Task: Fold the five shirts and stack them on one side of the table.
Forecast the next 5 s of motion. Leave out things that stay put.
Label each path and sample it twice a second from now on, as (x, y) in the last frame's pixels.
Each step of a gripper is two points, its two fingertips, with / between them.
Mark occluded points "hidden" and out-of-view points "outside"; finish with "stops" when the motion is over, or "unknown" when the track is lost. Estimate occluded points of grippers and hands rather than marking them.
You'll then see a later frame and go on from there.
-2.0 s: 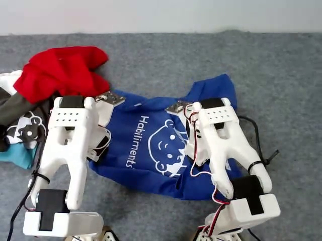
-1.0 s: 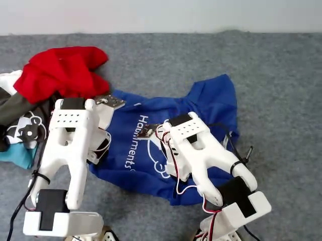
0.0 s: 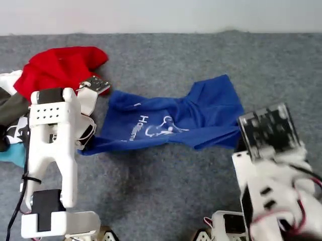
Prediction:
blue printed T-shirt: (172, 120) (170, 137) (168, 139) (166, 140) stops
left gripper: (80, 151)/(84, 150) (70, 160)/(84, 156) (91, 171)/(96, 170) (74, 152)/(83, 148) (76, 162)/(84, 159) (78, 173)/(85, 171) (84, 175)/(90, 173) (80, 168)/(86, 166) (71, 156)/(79, 154) (66, 147)/(80, 144) (71, 155)/(80, 154)
right gripper: (237, 148)/(245, 140) (242, 138)/(258, 124) (226, 158)/(236, 150) (224, 160)/(234, 151) (224, 161)/(234, 152) (223, 162)/(233, 153) (223, 162)/(233, 153) (217, 161)/(227, 153) (207, 158)/(218, 150) (198, 153)/(208, 146) (195, 155)/(205, 148)

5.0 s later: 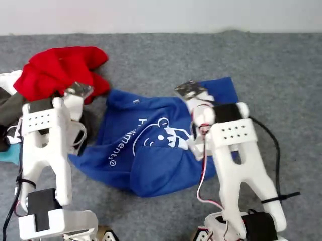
blue printed T-shirt: (165, 140) (165, 140) (165, 140) (165, 140) (166, 140) (168, 140) (171, 140) (172, 140) (174, 139) (176, 138) (178, 137)
left gripper: (71, 155)/(80, 154) (76, 163)/(85, 161) (80, 168)/(88, 165) (80, 168)/(88, 165) (80, 167)/(88, 164) (80, 164)/(88, 162) (80, 162)/(89, 159) (86, 161)/(94, 158) (86, 161)/(94, 159) (82, 164)/(90, 162) (79, 166)/(86, 164)
right gripper: (195, 155)/(205, 148) (159, 159)/(169, 152) (135, 161)/(146, 154) (134, 161)/(142, 157) (140, 160)/(146, 159) (148, 156)/(153, 155) (156, 152)/(161, 152) (155, 153)/(160, 153) (157, 152)/(162, 152) (161, 151)/(166, 151) (165, 150)/(170, 149)

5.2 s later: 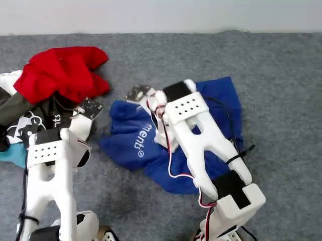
blue printed T-shirt: (179, 136) (179, 136) (179, 136) (179, 136) (181, 135) (184, 140) stops
left gripper: (77, 167)/(84, 165) (81, 168)/(87, 167) (83, 170)/(89, 169) (82, 169)/(88, 169) (83, 169)/(89, 168) (115, 158)/(120, 157) (117, 157)/(123, 156) (116, 152)/(122, 151) (117, 150)/(123, 150) stops
right gripper: (167, 150)/(172, 149) (168, 155)/(174, 154) (169, 159)/(176, 160) (170, 161)/(177, 160) (173, 155)/(179, 153) (177, 166)/(183, 165) (177, 166)/(183, 165) (177, 166)/(183, 165) (177, 166)/(183, 165) (179, 162)/(186, 159) (181, 157)/(191, 152)

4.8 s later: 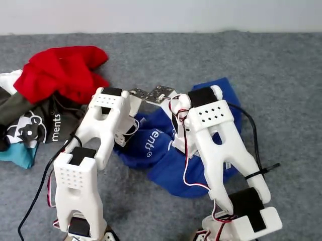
blue printed T-shirt: (185, 140) (185, 140) (184, 140) (184, 138) (185, 132) (190, 129) (207, 135) (209, 150) (203, 156) (198, 151) (202, 154)
left gripper: (119, 150)/(123, 150) (119, 150)/(123, 150) (119, 150)/(123, 150) (118, 150)/(122, 150) (112, 148)/(116, 148) (103, 146)/(108, 145) (91, 154)/(100, 143) (88, 163)/(101, 143) (105, 170)/(118, 154) (119, 176)/(131, 163) (128, 162)/(139, 155)
right gripper: (183, 156)/(192, 152) (178, 158)/(189, 153) (171, 168)/(179, 165) (179, 163)/(184, 161) (208, 149)/(213, 146) (240, 151)/(245, 148) (275, 148)/(283, 147) (275, 142)/(283, 140) (246, 128)/(252, 125) (199, 95)/(206, 91) (224, 114)/(234, 105)

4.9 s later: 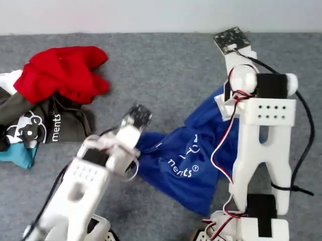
blue printed T-shirt: (202, 153) (201, 157) (200, 161) (201, 162) (201, 163) (199, 161) (199, 160) (198, 159) (198, 159) (198, 159) (197, 151)
left gripper: (126, 166)/(137, 158) (136, 149)/(147, 144) (141, 142)/(151, 138) (142, 137)/(151, 134) (143, 136)/(150, 133) (139, 119)/(145, 117) (134, 103)/(140, 102) (128, 110)/(135, 110) (127, 128)/(133, 129) (133, 133)/(137, 132) (138, 105)/(142, 104)
right gripper: (222, 106)/(232, 97) (233, 147)/(242, 139) (240, 187)/(247, 179) (243, 198)/(250, 190) (244, 200)/(251, 192) (244, 200)/(251, 192) (242, 199)/(249, 191) (234, 196)/(242, 188) stops

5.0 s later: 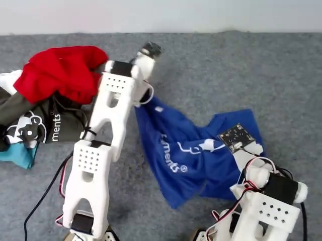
blue printed T-shirt: (197, 151) (192, 143) (188, 137) stops
left gripper: (138, 105)/(142, 104) (135, 96)/(141, 93) (130, 86)/(138, 83) (130, 118)/(138, 117) (133, 168)/(141, 168) (142, 177)/(149, 178) (149, 186)/(154, 187) (145, 187)/(151, 188) (147, 184)/(152, 184) (147, 178)/(153, 178) (148, 174)/(153, 174)
right gripper: (234, 194)/(242, 187) (223, 186)/(232, 178) (214, 179)/(223, 171) stops

